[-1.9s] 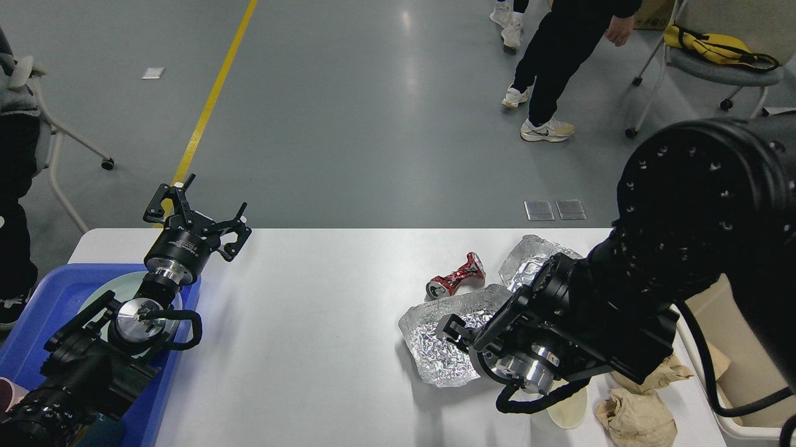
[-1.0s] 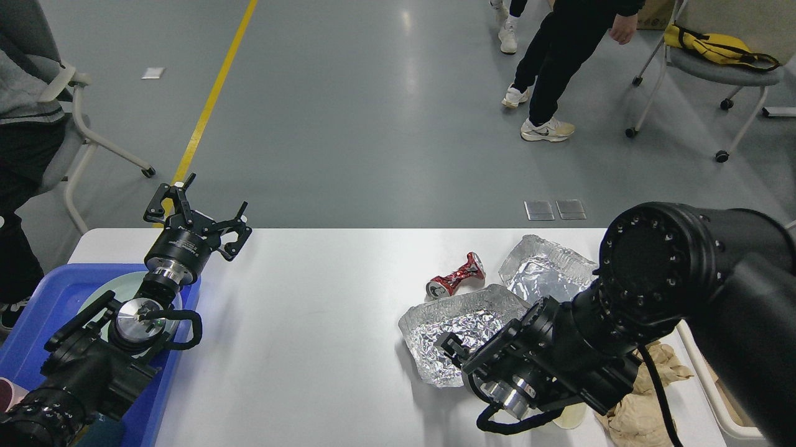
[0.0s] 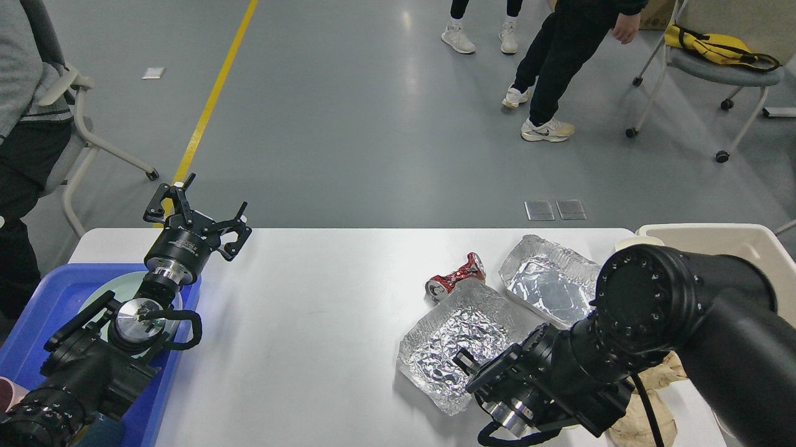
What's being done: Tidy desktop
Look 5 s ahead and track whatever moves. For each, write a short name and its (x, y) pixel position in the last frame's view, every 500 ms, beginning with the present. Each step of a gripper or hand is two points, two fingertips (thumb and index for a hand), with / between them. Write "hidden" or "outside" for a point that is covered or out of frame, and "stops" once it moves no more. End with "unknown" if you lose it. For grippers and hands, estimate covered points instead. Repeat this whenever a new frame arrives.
crinkled foil tray: (465, 344) (450, 316) (428, 283) (426, 260) (673, 217) (774, 275) (745, 309) (730, 339) (720, 359) stops
robot's right gripper: (480, 375)/(480, 375) (483, 343)/(483, 343) (465, 288)/(465, 288) (454, 266)/(454, 266) (705, 235)/(705, 235) outside (784, 299)/outside (771, 256)/outside (650, 111)/(687, 143) (523, 256)/(576, 267) (544, 304)/(601, 314)

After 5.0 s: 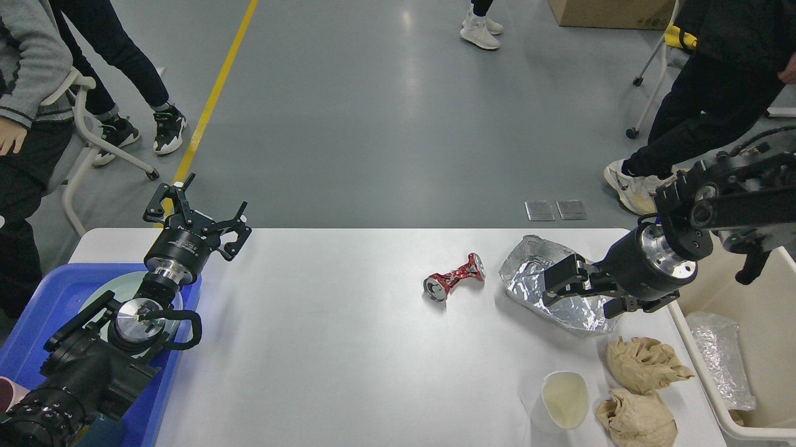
crumpled brown paper: (645, 364) (645, 364) (645, 364) (642, 364) (631, 359) (651, 334) (624, 276) (541, 268) (565, 262) (732, 249) (750, 292)
robot's right gripper: (546, 304)/(602, 313) (629, 308)/(682, 334) (673, 342)/(727, 375) (639, 358)/(675, 390) (625, 371)/(625, 371) (653, 349)/(653, 349) (623, 269)/(623, 269) (540, 275)/(540, 275) (574, 253)/(574, 253) (749, 246)/(749, 246) (728, 287)/(781, 313)

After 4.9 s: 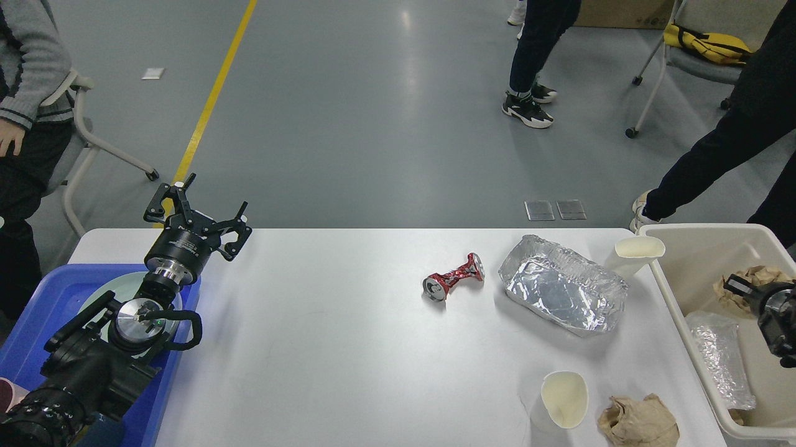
crumpled brown paper: (750, 292) hidden (731, 391) (731, 391) (731, 391) (731, 391) (731, 391) hidden hidden hidden hidden
human hand on the right: (0, 140)/(2, 156) (0, 140)/(2, 156) (0, 139)/(4, 154) (0, 139)/(4, 154) outside outside outside outside outside outside (2, 89)/(7, 103)
robot's right gripper: (731, 284)/(784, 310) (728, 294)/(782, 320) (748, 216)/outside (576, 131)/(623, 149) (501, 286)/(557, 289) (480, 261)/(529, 275) (402, 249)/(445, 270) (406, 264)/(447, 287) (418, 268)/(459, 292) (416, 260)/(455, 286) (414, 261)/(451, 290)

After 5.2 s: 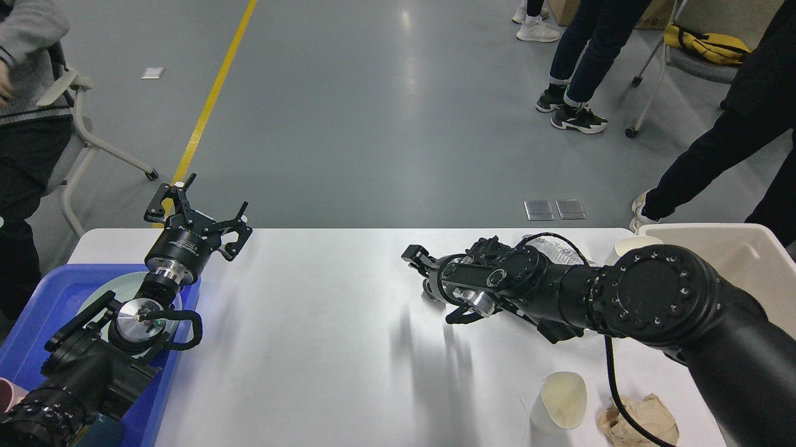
human hand on the right: (2, 89)/(7, 103) (50, 135)/(62, 145) (62, 139)/(72, 149) (48, 147)/(53, 158) (22, 164)/(14, 177) (23, 165)/(11, 182) (19, 158)/(8, 174) (14, 150)/(4, 167) outside outside outside
robot's right gripper: (415, 263)/(451, 292) (421, 270)/(458, 298) (422, 270)/(451, 306) (425, 268)/(454, 300) (432, 277)/(458, 311) (434, 269)/(452, 306) (437, 263)/(449, 296) (439, 269)/(450, 301) (440, 273)/(449, 300) (440, 276)/(447, 296) (441, 283)/(445, 296)

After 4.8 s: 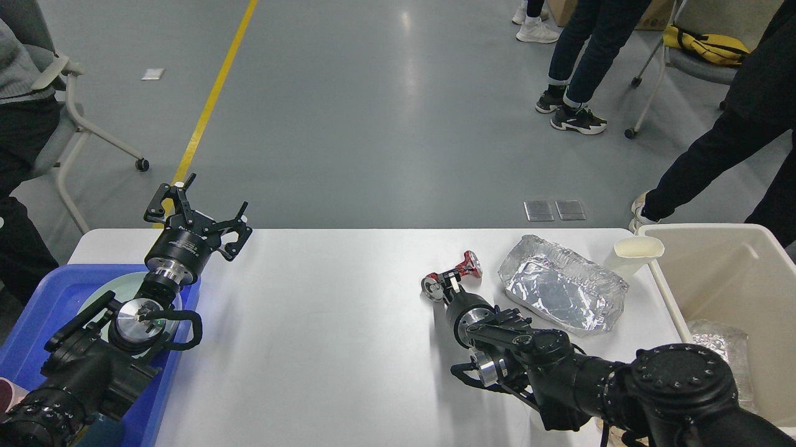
crushed red can: (451, 274) (434, 279) (419, 273) (401, 260) (399, 258) (398, 257) (398, 257) (398, 257) (400, 258) (460, 302) (461, 305)
human hand on the right: outside outside outside outside outside (0, 230)/(2, 243) (103, 219)/(112, 226) (262, 209)/(279, 213) (372, 256)/(388, 250) (372, 275)/(406, 277) (71, 182)/(69, 201)
human hand on the left: outside outside outside outside outside outside outside (39, 213)/(29, 223) (74, 200)/(63, 211) (88, 199)/(76, 210) outside
robot's right gripper: (441, 282)/(446, 297) (441, 286)/(444, 295) (444, 290)/(444, 290) (429, 304)/(429, 304) (440, 269)/(469, 300) (462, 227)/(499, 254) (479, 251)/(534, 270) (510, 261)/(578, 266) (554, 306)/(614, 323) (568, 339)/(626, 360) (530, 328)/(582, 355)

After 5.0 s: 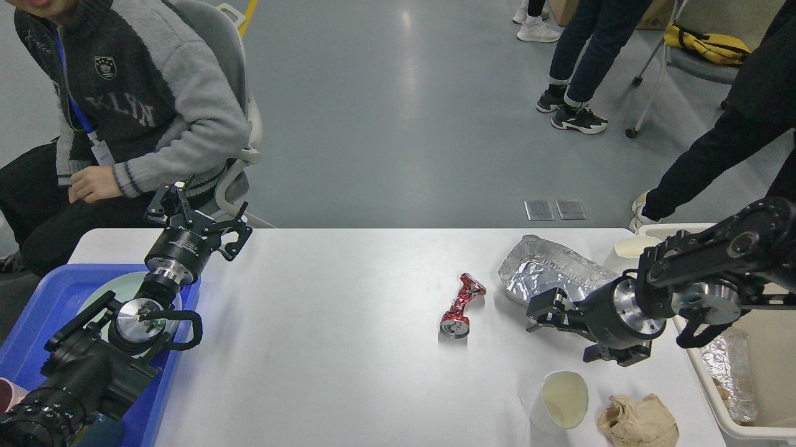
crushed red can: (461, 305) (461, 305) (461, 305) (460, 277) (441, 262) stops
human hand on the right: (72, 181)/(70, 200) (1, 235)/(6, 250) outside outside outside outside outside outside (0, 194)/(5, 205) (34, 207)/(38, 219) (125, 197)/(134, 210)
robot's right gripper: (531, 329)/(583, 355) (466, 301)/(516, 318) (415, 292)/(458, 309) (430, 302)/(471, 318) (438, 295)/(478, 311) (433, 302)/(475, 319) (491, 299)/(540, 319) (534, 292)/(591, 316) (592, 344)/(657, 371) (584, 387)/(640, 415) (581, 424)/(581, 424)

